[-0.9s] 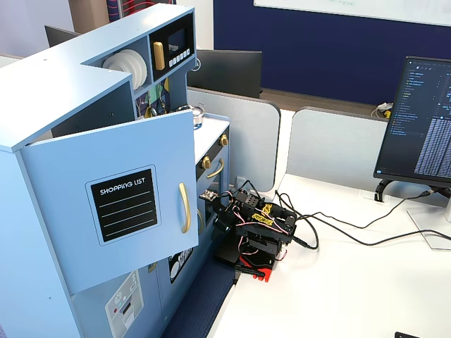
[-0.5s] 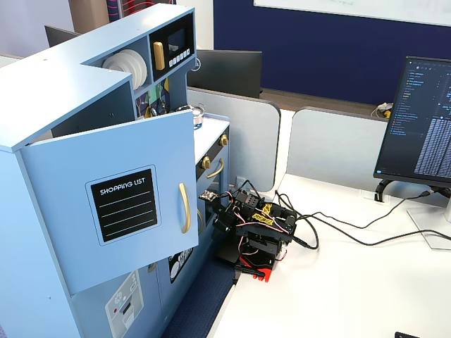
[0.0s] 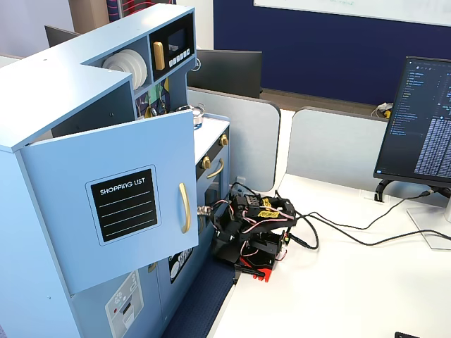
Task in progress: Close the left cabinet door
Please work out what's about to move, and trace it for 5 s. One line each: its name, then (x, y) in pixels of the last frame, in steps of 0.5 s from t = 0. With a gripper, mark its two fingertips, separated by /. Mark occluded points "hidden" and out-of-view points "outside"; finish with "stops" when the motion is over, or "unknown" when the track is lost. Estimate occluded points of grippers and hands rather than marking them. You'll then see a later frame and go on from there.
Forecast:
blue cabinet door with shopping list: (117, 196) (117, 196) (117, 196) (117, 196) (117, 196) (112, 193) (106, 189) (98, 184) (91, 181) stops
black robot gripper: (211, 251)/(214, 255) (209, 260)/(216, 264) (215, 260)/(224, 263) (206, 265)/(216, 268) (189, 263)/(198, 269) (172, 248)/(179, 254) (156, 233)/(160, 240) (145, 217)/(148, 224) (139, 206)/(140, 212) (158, 212)/(160, 217) (190, 225)/(192, 228)

